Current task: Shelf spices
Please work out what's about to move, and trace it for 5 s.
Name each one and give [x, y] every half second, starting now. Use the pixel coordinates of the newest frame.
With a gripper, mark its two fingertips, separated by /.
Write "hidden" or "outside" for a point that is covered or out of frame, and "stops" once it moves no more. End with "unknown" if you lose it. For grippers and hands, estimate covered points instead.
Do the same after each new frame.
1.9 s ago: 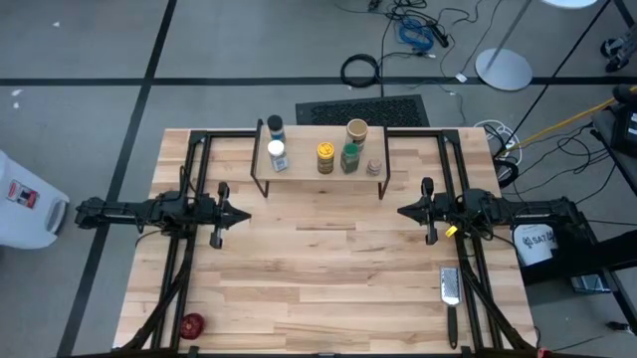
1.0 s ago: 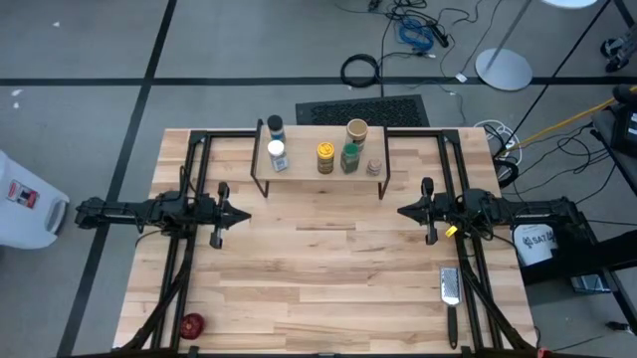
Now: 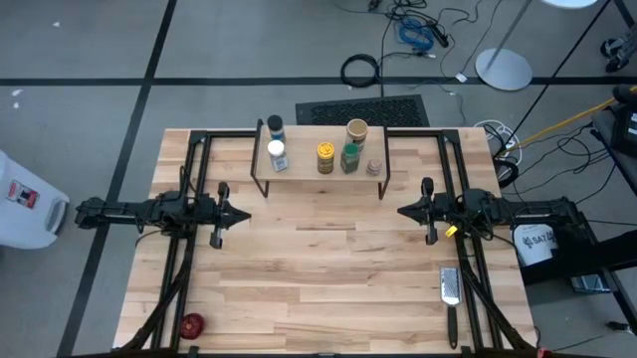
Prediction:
robot's left gripper: [252, 218]/[252, 218] [252, 218]/[252, 218] [252, 218]/[252, 218] [252, 217]/[252, 218] [252, 216]/[252, 217] [245, 210]/[245, 211] [244, 194]/[244, 194] [258, 180]/[258, 181] [278, 193]/[278, 194] [276, 191]/[276, 192] [280, 200]/[280, 200]
robot's right gripper: [397, 210]/[397, 210] [397, 210]/[397, 210] [397, 210]/[397, 210] [397, 210]/[397, 210] [397, 210]/[397, 210] [397, 210]/[397, 210] [397, 210]/[397, 210] [397, 210]/[397, 210] [399, 210]/[399, 210] [419, 188]/[419, 188] [393, 190]/[393, 190]

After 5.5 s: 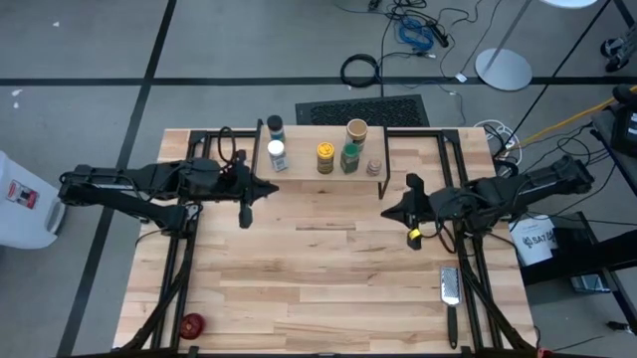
robot's left gripper: [279, 188]/[279, 188] [277, 175]/[278, 181] [260, 145]/[264, 156] [262, 141]/[266, 152] [271, 140]/[277, 162] [271, 137]/[282, 156] [270, 141]/[281, 159] [269, 139]/[280, 156] [272, 140]/[283, 158] [276, 145]/[284, 160] [276, 146]/[284, 162]

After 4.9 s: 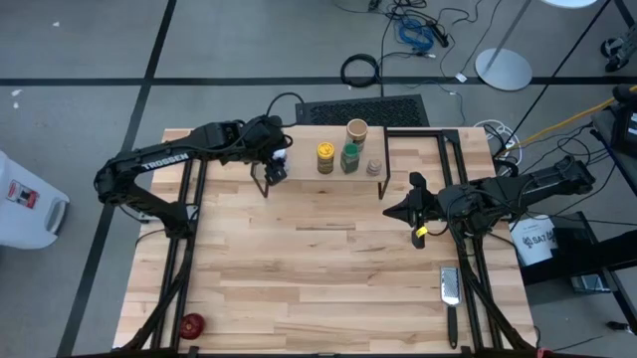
white-capped spice jar: [280, 160] [281, 161] [281, 161] [287, 170] [299, 199] [314, 222] [326, 230] [332, 228] [331, 224] [331, 225] [332, 234]
robot's left gripper: [276, 146]/[284, 162] [278, 148]/[284, 160] [278, 150]/[284, 162] [286, 156]/[291, 168] [302, 188]/[304, 202] [313, 210]/[312, 226] [328, 220]/[328, 236] [333, 217]/[333, 233] [332, 210]/[334, 229] [332, 209]/[334, 229] [329, 211]/[329, 232]
robot's right gripper: [383, 213]/[383, 213] [383, 212]/[383, 212] [383, 212]/[383, 212] [382, 211]/[382, 211] [357, 230]/[357, 219] [338, 244]/[338, 216] [333, 243]/[332, 215] [329, 239]/[330, 215] [330, 233]/[330, 219] [330, 236]/[330, 222] [331, 243]/[330, 229]

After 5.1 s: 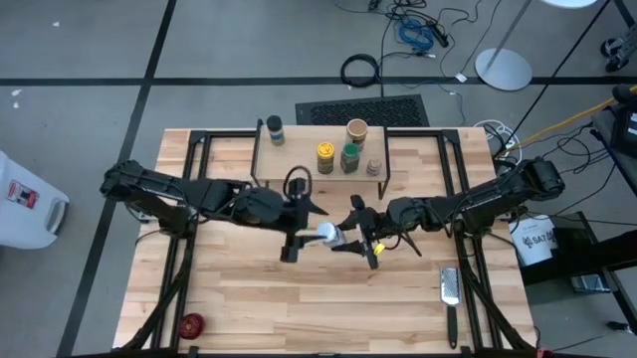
white-capped spice jar: [332, 237] [335, 242] [338, 248] [338, 250] [339, 253] [339, 255] [339, 257] [339, 257] [339, 257] [335, 257] [326, 259]
robot's left gripper: [328, 216]/[326, 237] [329, 229]/[321, 256] [340, 233]/[329, 265] [344, 236]/[331, 266] [346, 242]/[336, 264] [343, 247]/[334, 263] [342, 249]/[334, 263] [342, 249]/[334, 263] [341, 248]/[333, 262] [337, 250]/[329, 264] [327, 254]/[319, 269]
robot's right gripper: [332, 246]/[329, 232] [336, 251]/[331, 239] [341, 258]/[334, 247] [343, 260]/[336, 250] [343, 262]/[336, 251] [344, 263]/[338, 252] [344, 263]/[338, 253] [344, 263]/[337, 252] [343, 259]/[333, 244] [347, 255]/[337, 238] [355, 253]/[347, 236]

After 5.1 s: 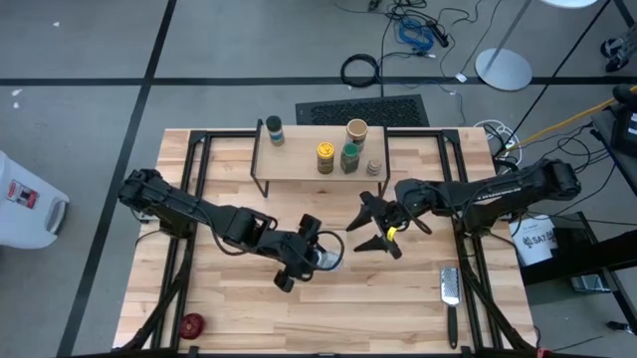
white-capped spice jar: [324, 260] [300, 249] hidden hidden [256, 235] [257, 234] [255, 237] [253, 242] stops
robot's left gripper: [324, 251]/[318, 266] [297, 237]/[296, 252] [279, 233]/[279, 247] [261, 224]/[261, 239] [255, 227]/[256, 240] [255, 227]/[257, 241] [254, 232]/[256, 245] [251, 235]/[253, 247] [254, 235]/[256, 248] [255, 232]/[258, 247] [259, 234]/[261, 249]
robot's right gripper: [354, 249]/[347, 232] [355, 250]/[348, 232] [357, 251]/[350, 234] [366, 268]/[357, 250] [369, 274]/[360, 256] [365, 269]/[356, 250] stops

